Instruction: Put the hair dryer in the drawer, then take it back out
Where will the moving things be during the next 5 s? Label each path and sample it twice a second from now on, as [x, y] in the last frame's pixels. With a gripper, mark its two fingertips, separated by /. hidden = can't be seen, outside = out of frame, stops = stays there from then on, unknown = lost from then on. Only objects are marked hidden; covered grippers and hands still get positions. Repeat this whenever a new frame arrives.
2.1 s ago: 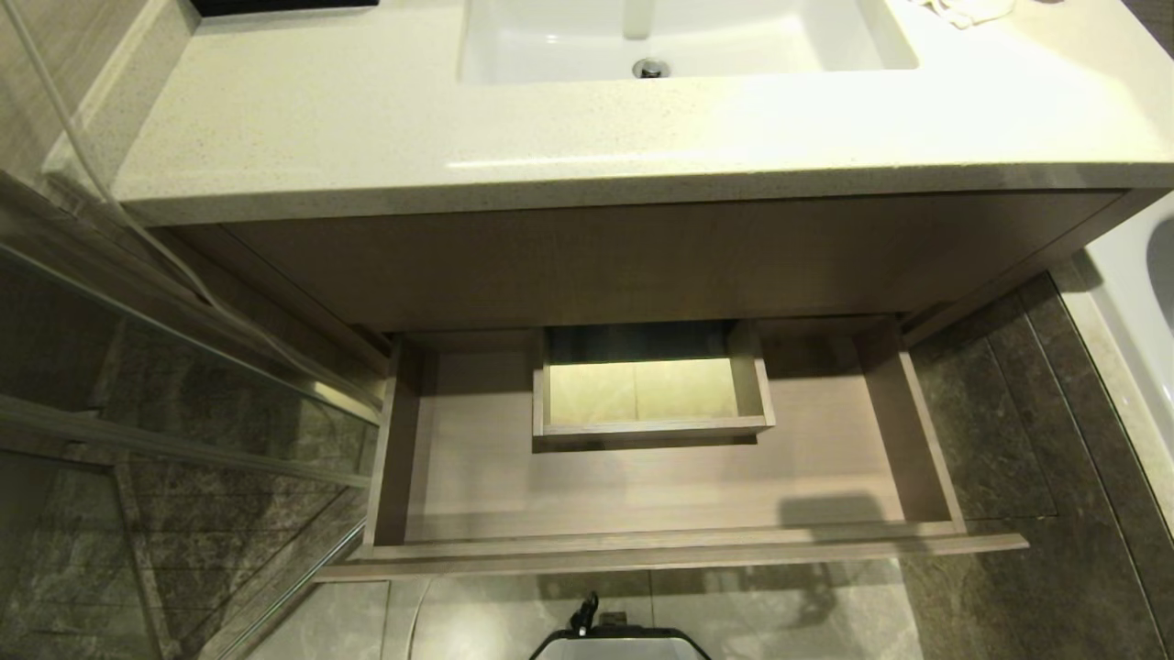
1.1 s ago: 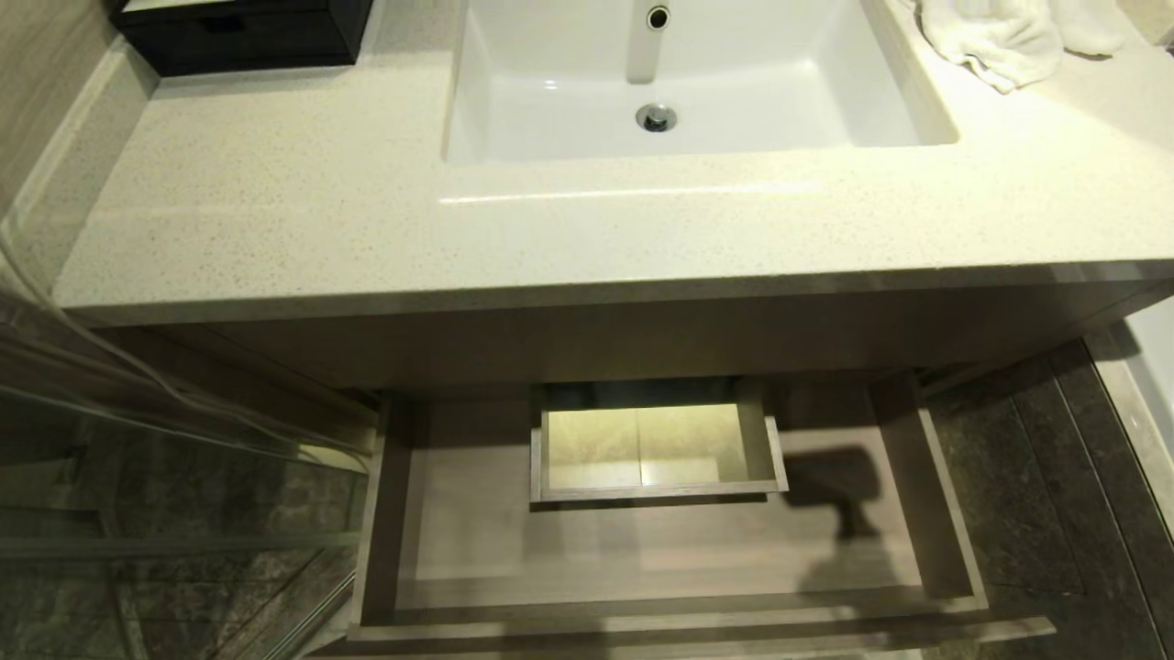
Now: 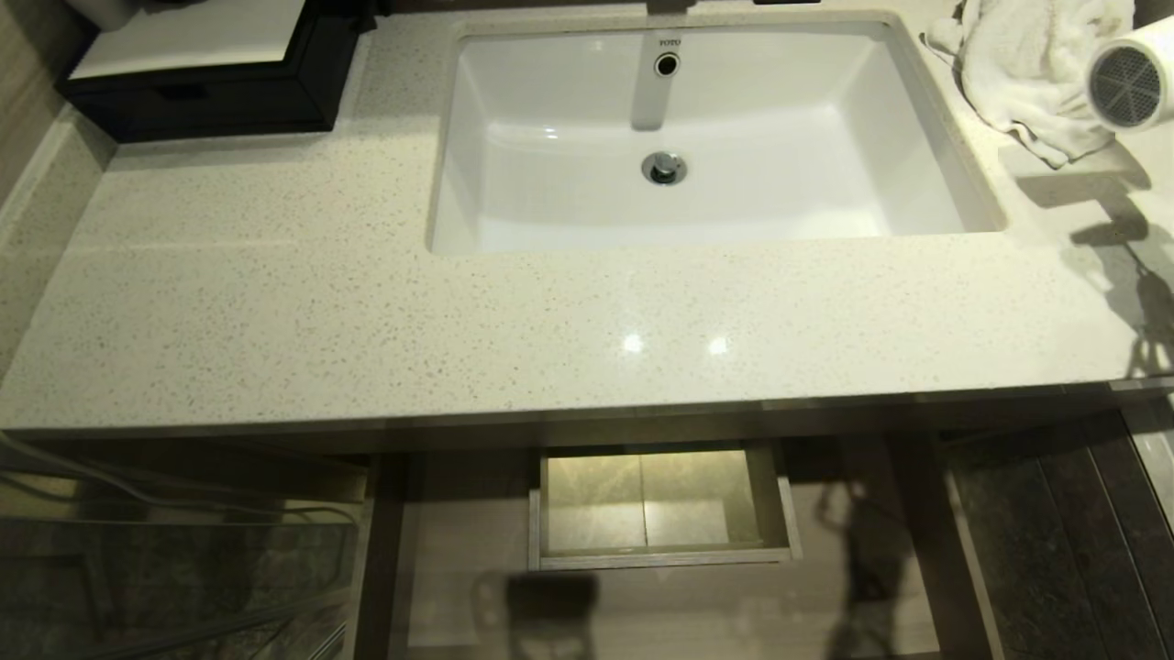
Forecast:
white hair dryer: [1167, 84] [1125, 123] [1090, 156] [1090, 156] [1090, 156] [1090, 156] [1090, 156] [1064, 123] [1029, 79] [993, 37] [999, 11]
wooden vanity drawer: [671, 583] [671, 583] [671, 583] [671, 583] [671, 583] [671, 583] [671, 583] [669, 555] [665, 513] [661, 467] [660, 433]
robot's right gripper: outside [1113, 210]/[1145, 187] [1073, 211]/[1125, 168] outside outside outside outside outside outside stops

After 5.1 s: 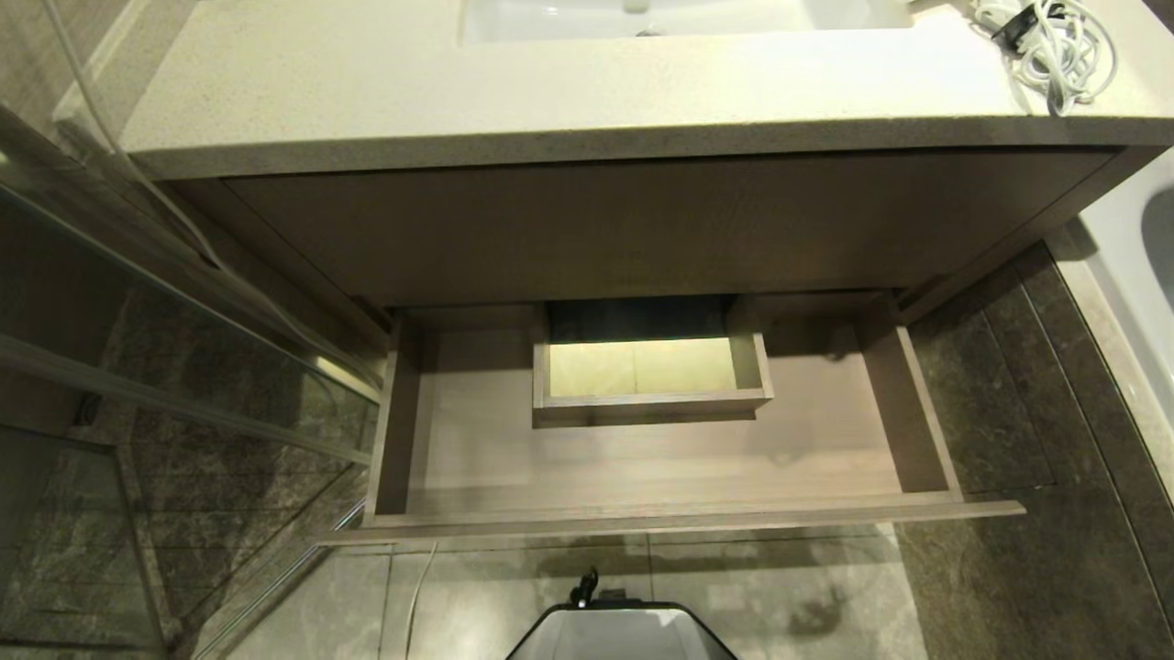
white hair dryer: [1000, 7] [1082, 7] hidden hidden hidden hidden hidden hidden hidden hidden hidden
wooden vanity drawer: [660, 429] [662, 417] [666, 409] [674, 391] [679, 374] [679, 374] [679, 374] [679, 374] [676, 345] [668, 284] [662, 228]
robot's right gripper: outside outside outside outside outside outside [1138, 562]/[1140, 560] [1097, 566]/[1099, 564] [1053, 494]/[1055, 493] [1016, 306]/[1018, 305] [1036, 357]/[1038, 356]

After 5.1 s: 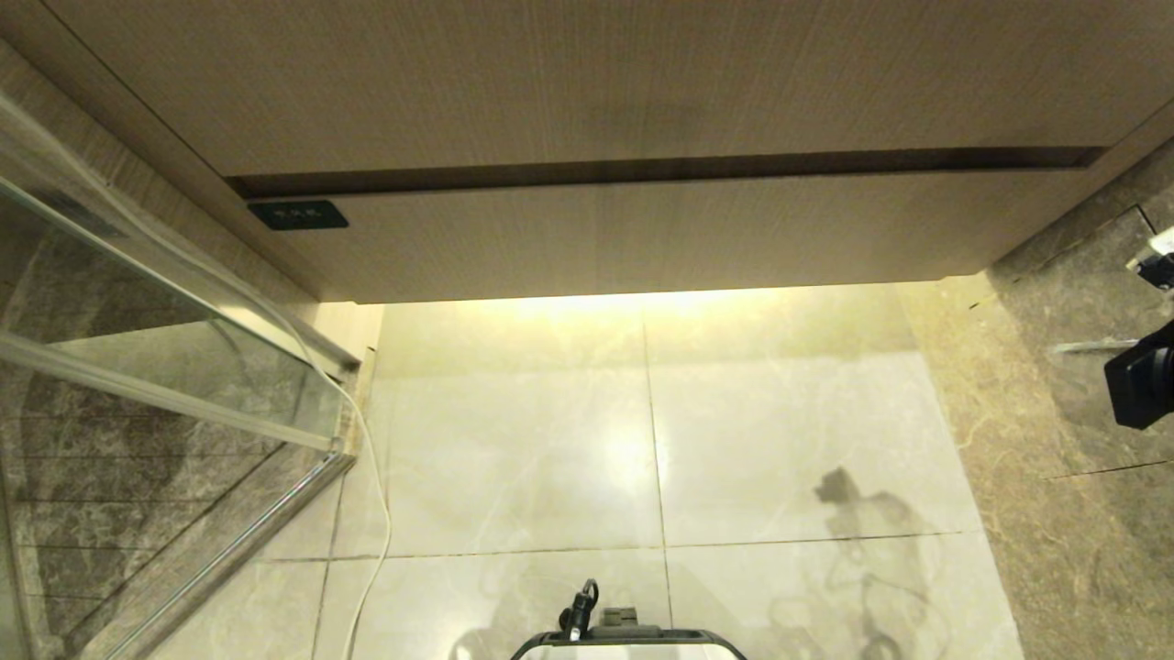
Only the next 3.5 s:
robot's right gripper: [1043, 365]/[1045, 364] [1100, 393]/[1103, 392] [1162, 532]/[1166, 530] outside outside outside stops

